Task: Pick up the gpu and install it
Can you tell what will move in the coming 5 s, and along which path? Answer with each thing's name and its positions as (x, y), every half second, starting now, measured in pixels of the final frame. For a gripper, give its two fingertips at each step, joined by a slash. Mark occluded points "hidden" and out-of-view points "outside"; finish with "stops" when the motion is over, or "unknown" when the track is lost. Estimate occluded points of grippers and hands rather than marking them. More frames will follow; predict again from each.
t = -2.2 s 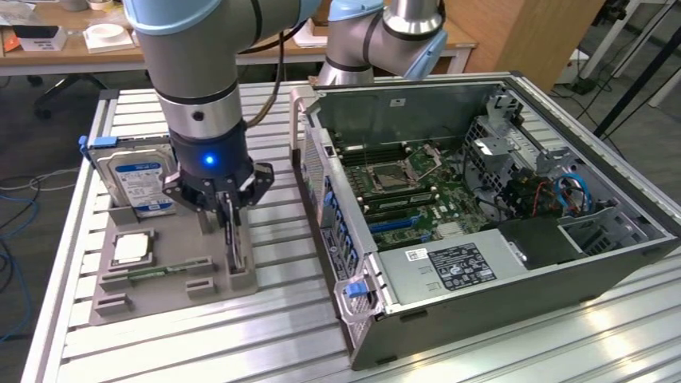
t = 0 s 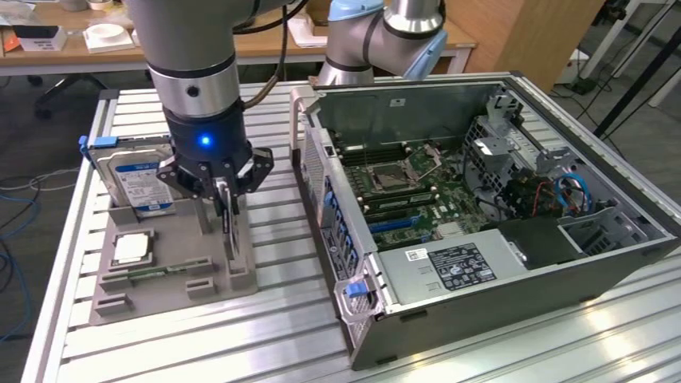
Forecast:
slim graphics card: (228, 221) (228, 221) (228, 220) (227, 219) (227, 216) (226, 213) (226, 210) (225, 207) (225, 204) (225, 201) (223, 198)
black two-finger gripper: (219, 216)/(236, 214) (219, 216)/(236, 214) (218, 215)/(235, 213) (218, 213)/(235, 211) (218, 211)/(235, 209) (218, 208)/(235, 206) (217, 204)/(234, 202) (216, 202)/(234, 200) (216, 199)/(234, 197) (215, 196)/(233, 194) (214, 193)/(232, 190)

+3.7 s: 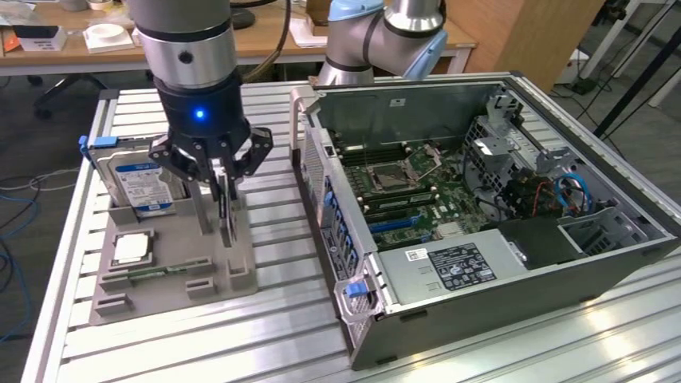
slim graphics card: (225, 206) (225, 203) (224, 200) (223, 196) (222, 193) (222, 190) (221, 186) (220, 182) (220, 179) stops
black two-finger gripper: (216, 201)/(234, 199) (215, 198)/(233, 196) (215, 194)/(233, 192) (214, 191)/(232, 189) (213, 188)/(232, 186) (212, 185)/(231, 183) (211, 181)/(231, 179) (211, 176)/(230, 174) (210, 174)/(229, 172) stops

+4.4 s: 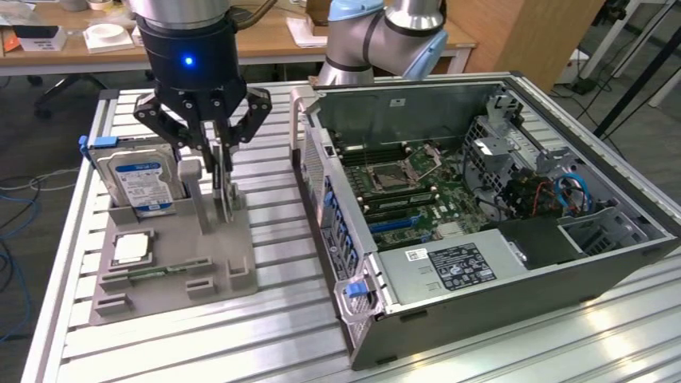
slim graphics card: (220, 178) (220, 175) (219, 172) (219, 170) (218, 167) (218, 165) (217, 163) (217, 161) stops
black two-finger gripper: (210, 172)/(229, 170) (209, 170)/(228, 168) (209, 168)/(228, 165) (208, 165)/(228, 163) (208, 163)/(228, 161) (207, 160)/(227, 158) (207, 157)/(227, 155) (206, 156)/(226, 154) stops

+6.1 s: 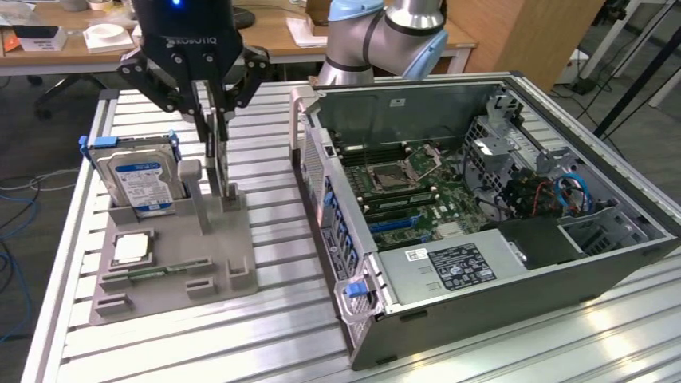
slim graphics card: (215, 147) (214, 142) (213, 138) (215, 135) (216, 132) (218, 129) (220, 127) (225, 126) (229, 125) (233, 124) (237, 124)
black two-finger gripper: (203, 141)/(225, 139) (202, 137)/(223, 135) (201, 133)/(223, 131) (203, 130)/(225, 128) (205, 127)/(227, 125) (206, 124)/(228, 122) (209, 121)/(231, 119) (213, 121)/(235, 118) (217, 120)/(240, 118) (221, 119)/(244, 117) (225, 119)/(247, 117)

